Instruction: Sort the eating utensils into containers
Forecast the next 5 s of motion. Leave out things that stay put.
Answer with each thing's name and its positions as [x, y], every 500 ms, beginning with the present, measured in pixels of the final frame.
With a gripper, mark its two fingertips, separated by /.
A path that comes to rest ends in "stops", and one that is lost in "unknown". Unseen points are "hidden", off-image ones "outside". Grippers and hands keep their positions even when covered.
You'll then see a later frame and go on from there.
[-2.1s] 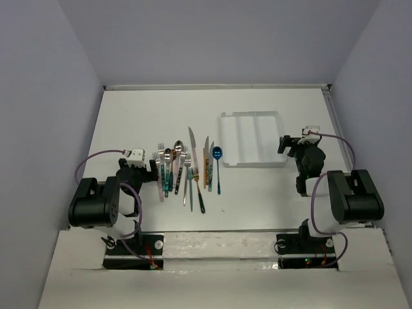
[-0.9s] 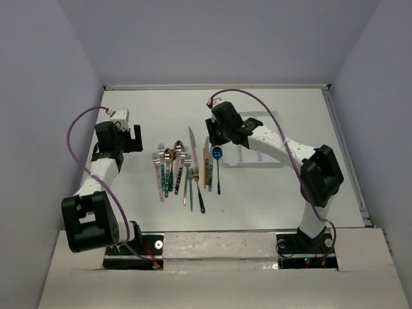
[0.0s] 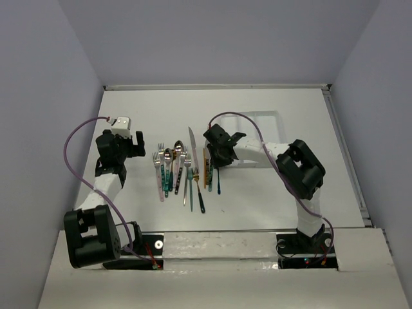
blue metallic spoon: [218, 169] [220, 167] [215, 156] [247, 124] [270, 128] [264, 138] stops
robot's right gripper: [216, 167]/[220, 165] [219, 164]/[219, 164] [215, 152]/[215, 152] [268, 109]/[268, 109] [270, 132]/[270, 132] [263, 138]/[263, 138] [262, 138]/[268, 138] [202, 147]/[211, 144] [207, 167]/[213, 164] [208, 168]/[213, 166] [211, 170]/[215, 169]

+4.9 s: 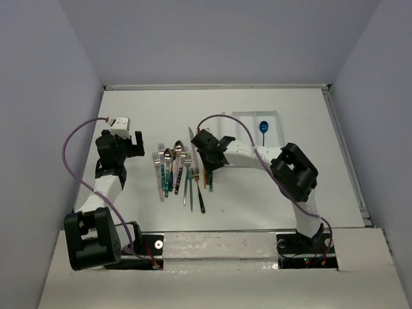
knife with green handle: [210, 167] [213, 168] [213, 167] [226, 121] [251, 129] [248, 137] [248, 138] [248, 138] [248, 139] stops
robot's right gripper: [209, 169]/[214, 167] [213, 173]/[218, 171] [214, 171]/[215, 170] [224, 128]/[225, 128] [252, 135]/[253, 135] [247, 139]/[252, 139] [241, 132]/[251, 130] [245, 139]/[255, 138] [248, 141]/[250, 140] [247, 145]/[250, 145] [244, 145]/[253, 144]

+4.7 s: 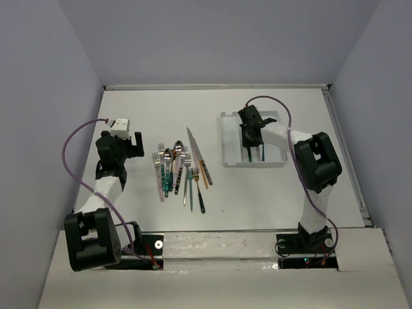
knife with dark patterned handle: [202, 162] [202, 162] [202, 162] [203, 160] [204, 159] [206, 150] [237, 135] [253, 135] [251, 139] stops
robot's left gripper: [120, 140]/[141, 141] [120, 140]/[141, 141] [119, 140]/[140, 141] [119, 140]/[140, 140] [119, 140]/[140, 140] [118, 139]/[139, 140] [118, 141]/[140, 141] [121, 140]/[141, 145] [137, 153]/[155, 161] [150, 163]/[165, 173] [154, 163]/[165, 170]
robot's right gripper: [247, 146]/[250, 145] [242, 137]/[251, 136] [200, 155]/[206, 152] [202, 162]/[206, 160] [205, 160]/[207, 159] [205, 156]/[207, 155] [246, 113]/[248, 113] [253, 138]/[255, 138] [247, 141]/[254, 141] [243, 138]/[252, 137] [241, 138]/[251, 137]

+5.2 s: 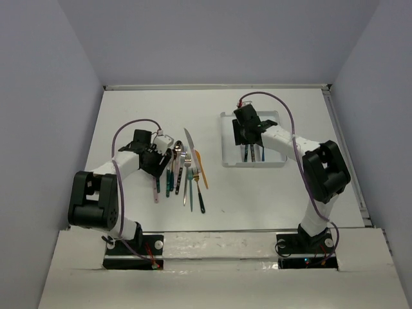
fork with pink handle: [154, 178] [153, 177] [152, 177] [143, 176] [135, 168] [132, 143] [137, 121] [143, 122] [168, 126] [232, 130] [231, 135]
robot's left gripper: [150, 165]/[162, 173] [148, 167]/[157, 173] [148, 168]/[156, 174] [143, 171]/[147, 173] [140, 168]/[142, 169] [130, 119]/[132, 119] [140, 114]/[142, 114] [145, 115]/[147, 115] [136, 116]/[157, 119] [132, 125]/[153, 128] [133, 126]/[153, 130]
robot's right gripper: [240, 140]/[249, 138] [240, 141]/[250, 140] [241, 144]/[251, 142] [243, 145]/[252, 143] [243, 147]/[253, 145] [212, 127]/[224, 123] [148, 128]/[156, 120] [137, 134]/[141, 130] [165, 135]/[166, 135] [230, 139]/[230, 139] [225, 144]/[226, 144]

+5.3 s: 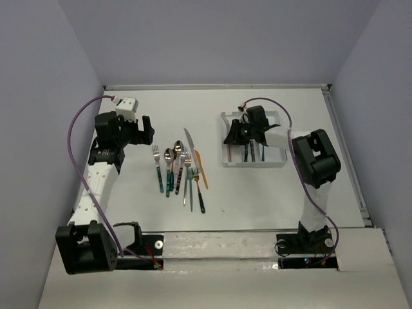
orange plastic knife: [202, 169] [202, 169] [202, 169] [202, 169] [202, 169] [203, 167] [204, 165] [219, 150] [246, 123] [245, 138] [243, 142]
robot's left gripper: [133, 126]/[154, 130] [134, 126]/[154, 130] [134, 126]/[154, 130] [127, 133]/[148, 135] [126, 135]/[146, 137] [126, 136]/[146, 138] [125, 135]/[146, 137] [124, 134]/[145, 136] [125, 135]/[146, 138] [127, 138]/[147, 140] [127, 138]/[147, 141]
robot's right gripper: [223, 143]/[227, 143] [226, 141]/[230, 142] [222, 140]/[226, 139] [188, 143]/[194, 140] [197, 161]/[202, 158] [201, 165]/[204, 164] [203, 163]/[203, 163] [204, 148]/[204, 148] [249, 122]/[249, 122] [243, 137]/[252, 136] [189, 160]/[200, 155]

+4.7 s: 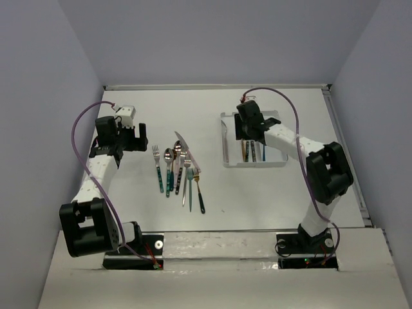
gold fork with dark handle: [199, 190] [199, 190] [201, 189] [205, 184] [219, 157] [234, 131] [231, 137] stops
fork with green patterned handle: [158, 169] [158, 169] [158, 169] [158, 169] [158, 169] [158, 169] [158, 169] [158, 169] [156, 169] [148, 164] [145, 137]
robot's left gripper: [127, 138]/[147, 140] [127, 138]/[147, 140] [127, 138]/[147, 140] [127, 138]/[147, 140] [127, 138]/[147, 140] [127, 138]/[147, 141] [134, 147]/[151, 149] [148, 158]/[163, 163] [153, 164]/[163, 168] [152, 163]/[152, 163] [144, 135]/[144, 135]
robot's right gripper: [237, 135]/[247, 134] [188, 185]/[199, 178] [198, 190]/[203, 187] [205, 188]/[205, 187] [217, 138]/[218, 138] [234, 134]/[234, 134] [227, 135]/[233, 134] [227, 131]/[234, 131] [230, 141]/[237, 140] [231, 142]/[237, 142] [202, 139]/[216, 133]

